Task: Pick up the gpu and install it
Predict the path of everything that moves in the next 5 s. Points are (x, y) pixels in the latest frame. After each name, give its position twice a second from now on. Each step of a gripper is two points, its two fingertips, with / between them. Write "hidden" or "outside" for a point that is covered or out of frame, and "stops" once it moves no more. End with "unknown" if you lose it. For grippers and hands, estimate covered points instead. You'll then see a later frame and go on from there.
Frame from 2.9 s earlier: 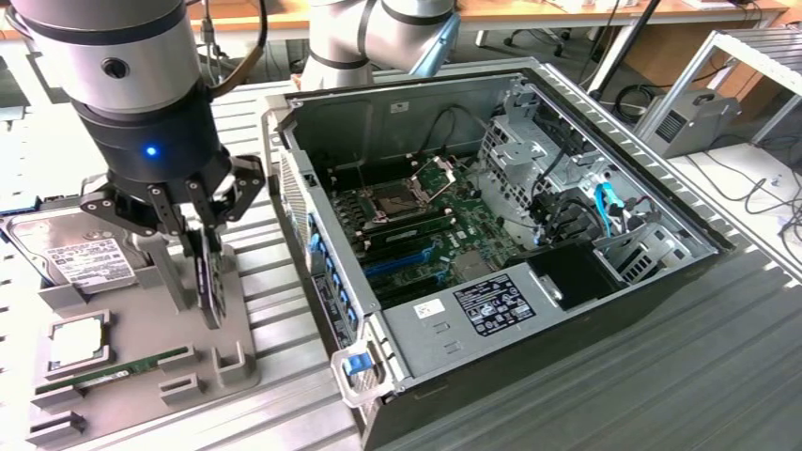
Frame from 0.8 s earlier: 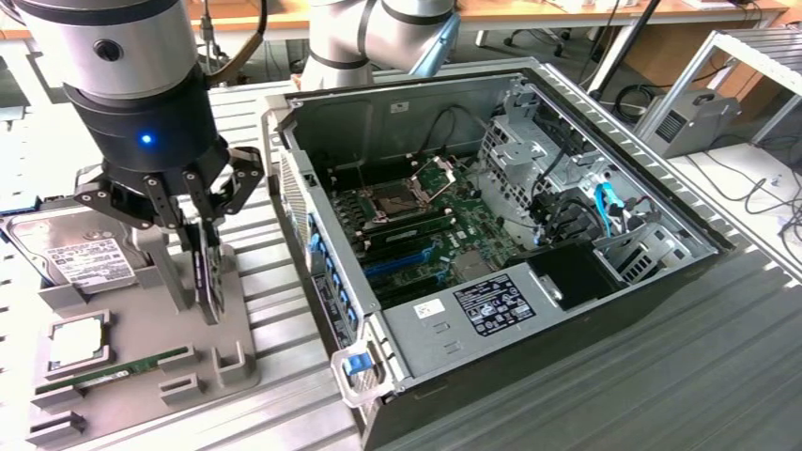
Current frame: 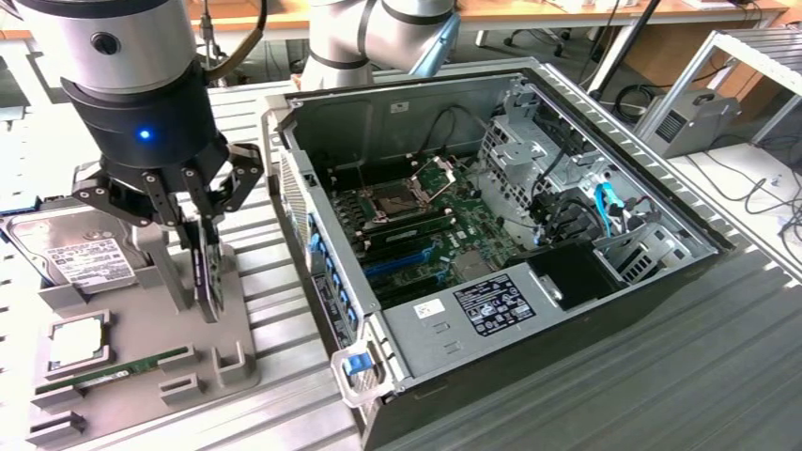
gripper: (211, 237)/(192, 241) (210, 236)/(191, 239) (210, 235)/(191, 238) (209, 233)/(190, 237) (209, 231)/(190, 235) (208, 230)/(189, 233) (208, 228)/(189, 232) (207, 226)/(188, 230) stops

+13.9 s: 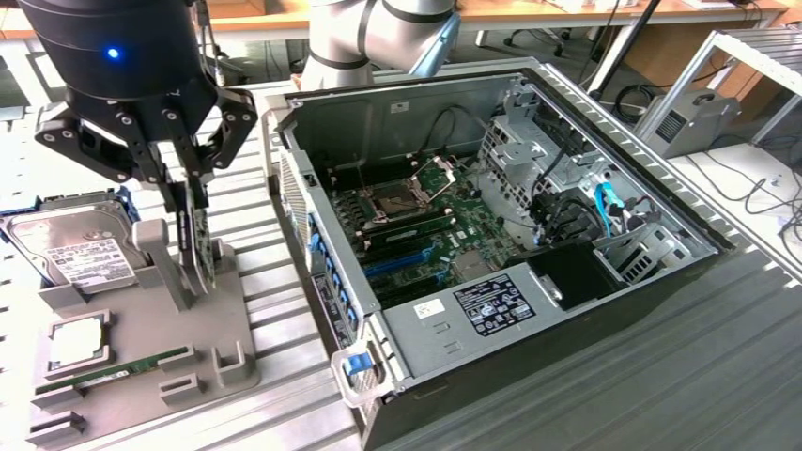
graphics card: (194, 229) (193, 226) (192, 223) (191, 220) (190, 217) (188, 210) (186, 203) (185, 200) stops
gripper: (199, 201)/(178, 204) (199, 200)/(178, 203) (199, 199)/(177, 202) (198, 198)/(177, 202) (196, 192)/(175, 195) (192, 179)/(170, 182) (189, 168)/(166, 172) (188, 166)/(165, 169) stops

